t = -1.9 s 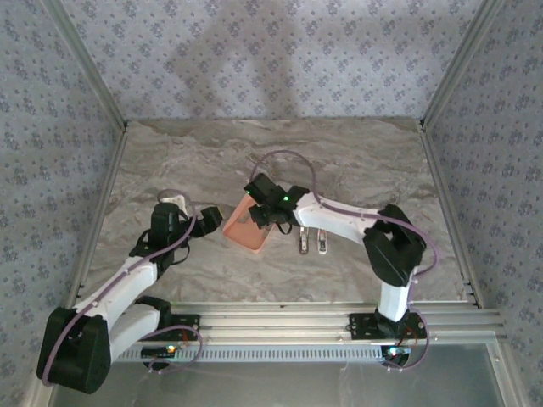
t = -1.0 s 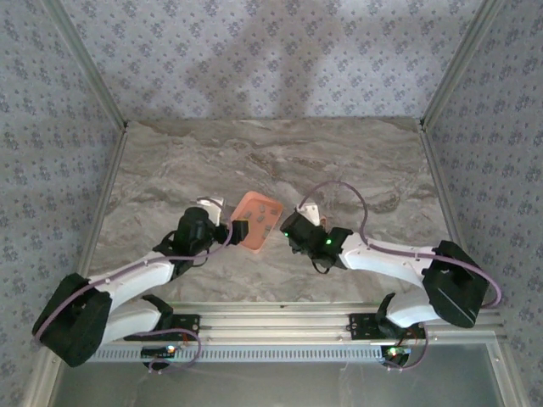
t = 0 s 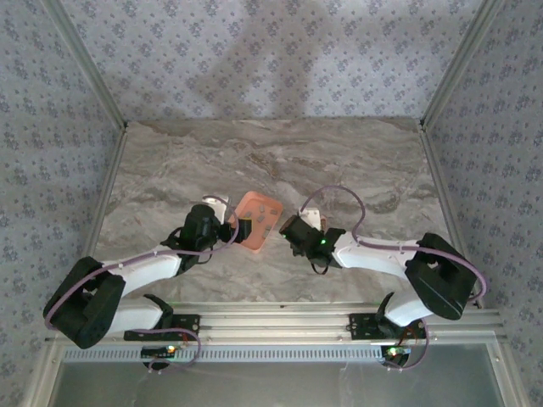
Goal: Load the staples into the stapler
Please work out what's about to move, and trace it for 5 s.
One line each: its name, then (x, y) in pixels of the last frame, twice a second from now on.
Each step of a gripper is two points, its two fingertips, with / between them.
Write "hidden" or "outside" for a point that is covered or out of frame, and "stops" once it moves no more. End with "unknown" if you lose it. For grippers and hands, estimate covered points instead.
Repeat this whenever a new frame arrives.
robot's left gripper: (224, 214)/(248, 220) (224, 213)/(249, 219) (225, 211)/(250, 217) (226, 211)/(250, 216) (224, 211)/(249, 215) (203, 214)/(227, 208) (209, 228)/(231, 220) (216, 224)/(235, 218) (221, 221)/(236, 215) (224, 226)/(239, 221) (230, 231)/(245, 226)
robot's right gripper: (302, 238)/(306, 238) (302, 240)/(306, 240) (303, 241)/(307, 241) (300, 241)/(309, 241) (299, 236)/(310, 235) (287, 232)/(299, 231) (269, 232)/(287, 231) (259, 229)/(278, 232) (257, 229)/(275, 233) stops

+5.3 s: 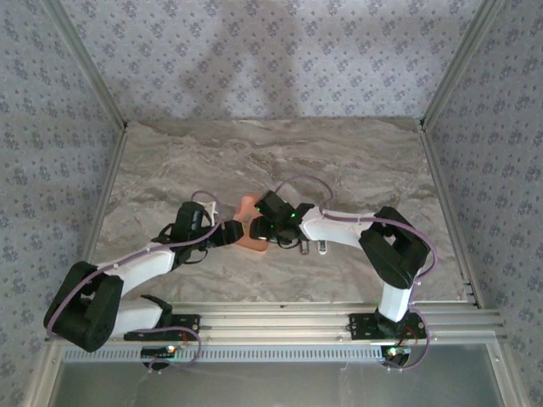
robot's left gripper: (229, 233)/(243, 229) (228, 240)/(242, 237) (217, 242)/(233, 237) (195, 237)/(215, 227) (189, 239)/(211, 231) (189, 236)/(211, 228) (187, 236)/(210, 228) (187, 233)/(211, 225) (187, 233)/(211, 226) (188, 233)/(212, 226) (194, 229)/(218, 224)
robot's right gripper: (256, 233)/(273, 236) (255, 238)/(272, 240) (260, 238)/(279, 240) (247, 219)/(267, 221) (252, 218)/(267, 220) (253, 216)/(264, 218) (257, 217)/(266, 218) (256, 217)/(264, 218) (258, 220)/(264, 220) (257, 220)/(261, 220) (259, 215)/(264, 215)

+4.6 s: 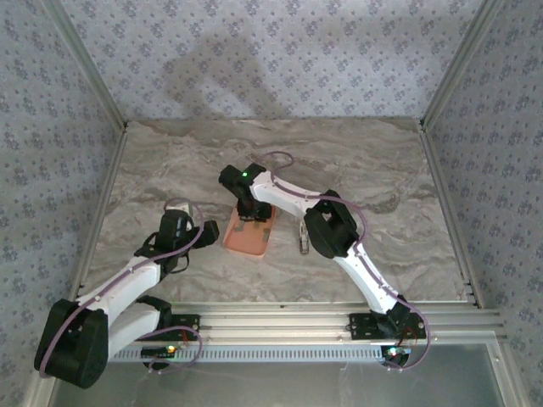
robot's left gripper: (188, 233)/(213, 226) (198, 226)/(221, 222) (222, 220)/(246, 222) (239, 212)/(264, 216) stops
robot's right gripper: (256, 220)/(260, 220) (264, 213)/(268, 213) (301, 221)/(306, 221) (330, 237)/(335, 237) (329, 239)/(334, 239) (324, 238)/(329, 237) (322, 237)/(327, 236) (321, 236)/(326, 235) (321, 236)/(325, 236) (320, 240)/(324, 239) (320, 242)/(326, 242)

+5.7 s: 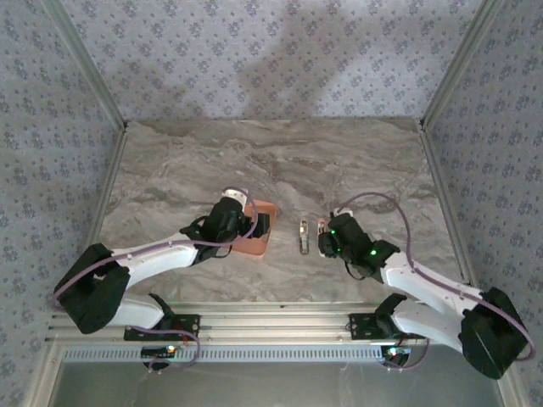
robot's left gripper: (241, 212)/(266, 216) (246, 211)/(270, 216) (248, 212)/(272, 217) (249, 211)/(273, 216) (256, 203)/(279, 209) (293, 188)/(309, 196) (314, 201)/(325, 209) (328, 212)/(338, 219) (326, 216)/(336, 222) stops
robot's right gripper: (323, 239)/(333, 238) (326, 242)/(333, 245) (324, 244)/(330, 246) (324, 246)/(328, 247) (325, 243)/(331, 245) (326, 241)/(334, 245) (326, 253)/(332, 258) stops

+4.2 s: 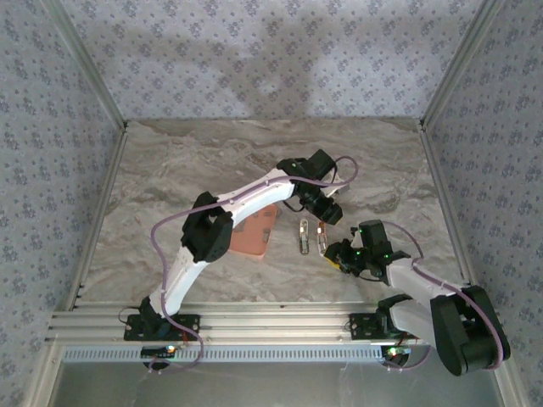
robot's left gripper: (327, 216)/(337, 222) (325, 218)/(336, 225) (327, 220)/(336, 226) (330, 222)/(337, 227) (331, 234)/(339, 239) (329, 232)/(339, 237) (312, 223)/(323, 227) (300, 227)/(311, 231) (300, 228)/(311, 231) (288, 221)/(302, 225) (268, 221)/(283, 224)
robot's right gripper: (324, 255)/(328, 259) (325, 255)/(329, 258) (326, 254)/(330, 258) (327, 254)/(330, 258) (328, 254)/(331, 257) (330, 252)/(334, 256) (329, 243)/(337, 251) (325, 247)/(334, 254) (326, 248)/(331, 252) (328, 237)/(340, 242) (320, 243)/(335, 242)

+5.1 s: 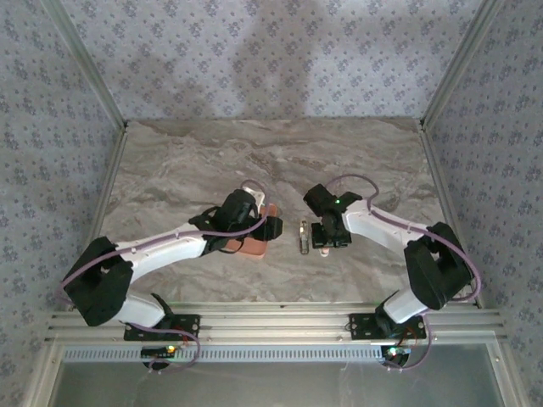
pink mini stapler: (322, 245) (324, 244) (343, 219) (348, 213) stops
robot's left gripper: (265, 222)/(281, 225) (262, 223)/(277, 226) (249, 220)/(266, 222) (243, 217)/(260, 218) (243, 217)/(260, 218) (243, 217)/(260, 218) (244, 217)/(261, 218) (254, 216)/(271, 219) (278, 207)/(292, 212) (299, 209)/(312, 213) (302, 212)/(315, 216)
robot's right gripper: (320, 244)/(334, 243) (323, 247)/(330, 247) (341, 223)/(348, 224) (349, 210)/(356, 211) (348, 213)/(355, 214) (346, 213)/(357, 213) (342, 212)/(356, 212) (344, 200)/(360, 201) (339, 224)/(354, 227) (317, 251)/(329, 257) (308, 250)/(318, 257)

